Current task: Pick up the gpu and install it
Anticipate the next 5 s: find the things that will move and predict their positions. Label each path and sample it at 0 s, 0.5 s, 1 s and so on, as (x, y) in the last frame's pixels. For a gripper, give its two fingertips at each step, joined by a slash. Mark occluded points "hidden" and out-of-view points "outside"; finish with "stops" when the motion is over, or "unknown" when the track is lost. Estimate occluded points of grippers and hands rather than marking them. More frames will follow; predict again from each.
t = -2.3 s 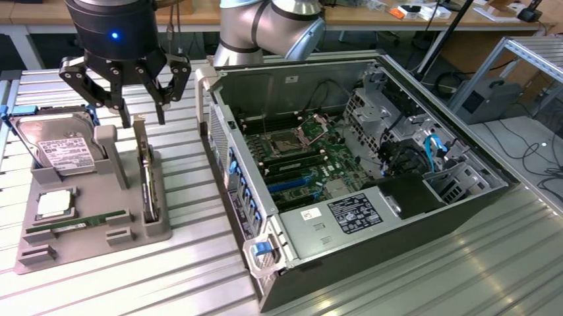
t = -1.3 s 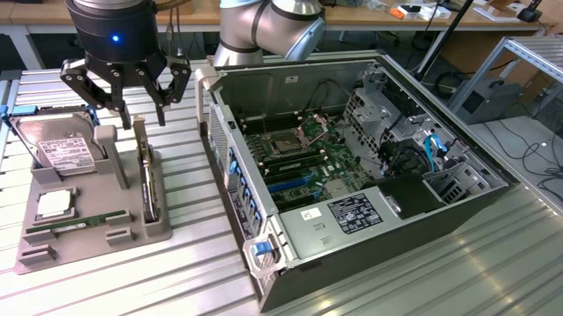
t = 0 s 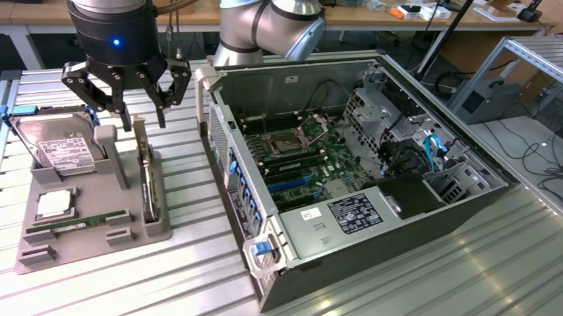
gripper: (160, 125)/(129, 128) (160, 126)/(129, 129) (160, 126)/(129, 129) (159, 127)/(129, 130) (159, 129)/(129, 132) (160, 132)/(129, 135) (161, 136)/(130, 140) stops

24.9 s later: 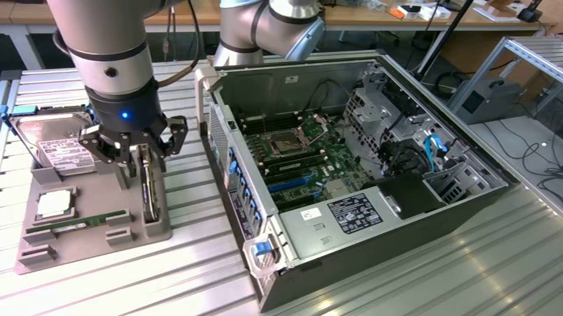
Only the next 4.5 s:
gripper: (161, 170)/(134, 174) (161, 173)/(134, 177) (162, 177)/(135, 181) (162, 178)/(136, 182) (162, 179)/(136, 183) (156, 180)/(143, 182) stops

